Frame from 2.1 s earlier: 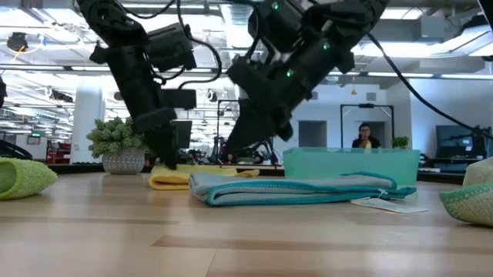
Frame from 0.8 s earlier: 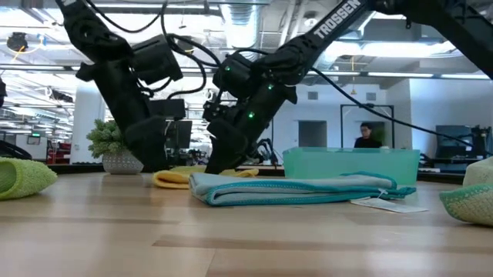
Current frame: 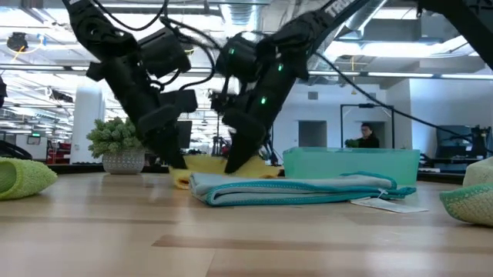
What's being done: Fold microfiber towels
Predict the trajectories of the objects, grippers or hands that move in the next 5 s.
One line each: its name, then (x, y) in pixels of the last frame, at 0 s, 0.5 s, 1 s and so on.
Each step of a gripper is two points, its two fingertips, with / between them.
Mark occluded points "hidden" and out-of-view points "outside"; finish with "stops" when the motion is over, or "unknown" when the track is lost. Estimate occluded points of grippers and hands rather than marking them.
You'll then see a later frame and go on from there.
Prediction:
yellow microfiber towel: (223, 172) (240, 159) (232, 163) (224, 167) (223, 167) (245, 150) (268, 134) (331, 120) (344, 136) (340, 157) (339, 162)
robot's left gripper: (185, 173)/(185, 173) (198, 158)/(198, 158) (183, 166)/(183, 166) (184, 166)/(184, 166) (184, 166)/(184, 166) (187, 164)/(187, 164) (237, 114)/(237, 114) (311, 82)/(311, 82) (312, 124)/(312, 124) (300, 145)/(300, 145) (294, 150)/(295, 150)
robot's right gripper: (230, 172)/(230, 172) (236, 149)/(238, 149) (233, 146)/(237, 148) (231, 164)/(228, 164) (230, 180)/(227, 179) (236, 179)/(236, 179) (277, 132)/(277, 133) (341, 102)/(341, 102) (352, 136)/(352, 136) (340, 165)/(340, 165) (336, 167)/(336, 166)

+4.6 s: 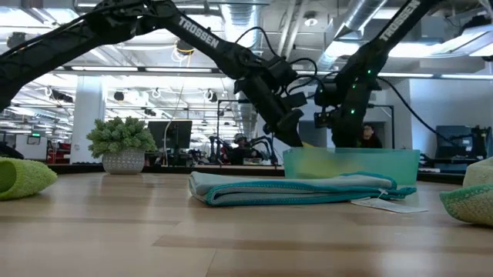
yellow microfiber towel: (339, 161) (339, 163) (339, 164) (339, 164) (338, 164) (344, 165) (350, 165) (357, 165) (359, 166) (361, 169) (362, 172)
translucent green plastic bin: (351, 167) (351, 167) (351, 167) (351, 167) (350, 167) (357, 167) (364, 166) (371, 166) stops
robot's left gripper: (299, 148)/(299, 148) (293, 148)/(294, 149) (284, 120)/(288, 120) (250, 85)/(251, 84) (225, 63)/(225, 63) (212, 49)/(212, 49) (209, 56)/(209, 56) (206, 60)/(206, 60) (206, 61)/(206, 61) (203, 64)/(203, 64) (201, 57)/(201, 57)
robot's right gripper: (339, 169)/(339, 169) (341, 167)/(341, 167) (344, 166)/(343, 164) (341, 136)/(342, 136) (340, 177)/(340, 177) (340, 162)/(340, 162) (339, 173)/(339, 173) (341, 159)/(342, 159) (350, 156)/(350, 156) (366, 171)/(366, 171) (343, 127)/(343, 127)

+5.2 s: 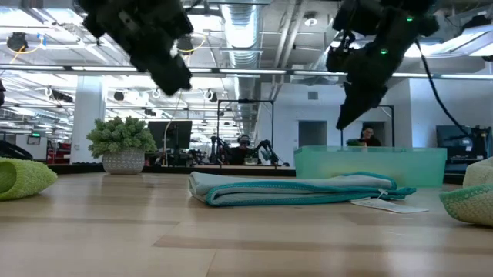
gray towel with teal trim: (299, 189) (299, 189) (297, 189) (295, 189) (320, 179) (355, 124) (360, 134) (361, 155) (357, 153) (357, 156) (359, 159)
robot's left gripper: (191, 88)/(188, 84) (224, 179)/(217, 166) (219, 205)/(212, 194) (211, 215)/(207, 213) (240, 193)/(239, 193) (313, 105)/(313, 105) (332, 141)/(332, 141) (326, 147)/(326, 147) (330, 137)/(330, 137) (327, 143)/(327, 143) (315, 135)/(315, 143)
robot's right gripper: (339, 127)/(339, 127) (328, 132)/(322, 136) (328, 188)/(320, 187) (336, 204)/(328, 200) (348, 173)/(347, 173) (372, 114)/(372, 114) (379, 126)/(379, 126) (374, 149)/(375, 148) (374, 146)/(376, 146) (370, 149)/(372, 149) (367, 153)/(369, 153)

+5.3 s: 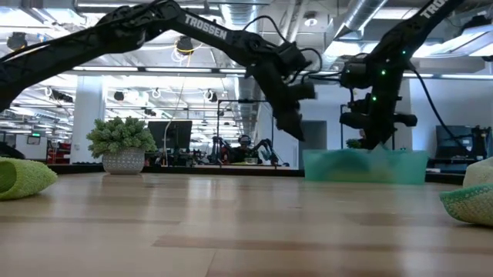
robot's left gripper: (302, 133)/(303, 139) (302, 141)/(300, 140) (306, 132)/(306, 132) (274, 96)/(274, 96) (244, 83)/(244, 83) (229, 86)/(229, 86) (229, 88)/(229, 88) (231, 86)/(231, 86) (229, 88)/(229, 88) stops
robot's right gripper: (371, 153)/(373, 153) (377, 152)/(379, 152) (382, 154)/(384, 154) (381, 154)/(384, 154) (382, 143)/(395, 141) (345, 124)/(355, 124) (331, 161)/(329, 159) (322, 157)/(320, 156) (322, 172)/(321, 171) (321, 151)/(321, 151) (322, 152)/(322, 152)

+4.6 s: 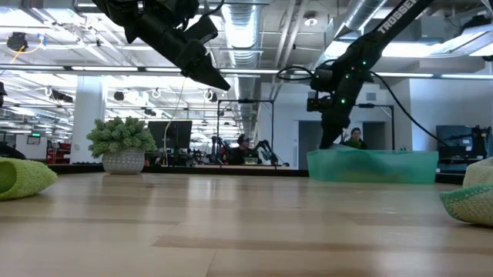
robot's right gripper: (321, 151)/(321, 151) (321, 152)/(321, 152) (319, 152)/(320, 151) (367, 147)/(373, 145) (387, 162)/(394, 160) (388, 166)/(389, 166) (384, 149)/(385, 148) (389, 155)/(389, 155) (389, 157)/(393, 154) (395, 157)/(401, 155) (404, 166)/(404, 166)

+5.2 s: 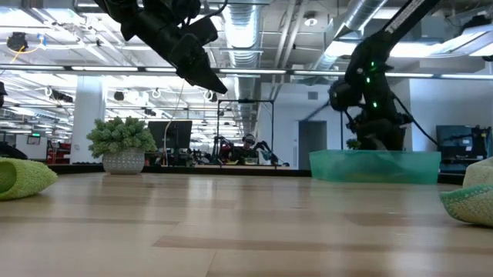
gray towel with teal trim: (373, 165) (373, 165) (374, 165) (374, 165) (374, 165) (374, 165) (373, 158) (371, 145) (364, 130) (330, 115) (307, 106)
robot's left gripper: (226, 92)/(226, 92) (226, 92)/(226, 92) (226, 91)/(226, 91) (224, 93)/(224, 93) (219, 97)/(219, 97) (225, 93)/(225, 93) (226, 91)/(226, 91) (226, 91)/(226, 91) (226, 92)/(226, 92) (206, 54)/(206, 54) (192, 35)/(192, 35)
robot's right gripper: (398, 160)/(398, 160) (369, 156)/(369, 156) (361, 167)/(361, 167) (356, 137)/(357, 138) (358, 153)/(357, 151) (367, 176)/(365, 174) (364, 159)/(364, 159) (368, 123)/(368, 123) (372, 101)/(372, 101) (309, 60)/(309, 61) outside

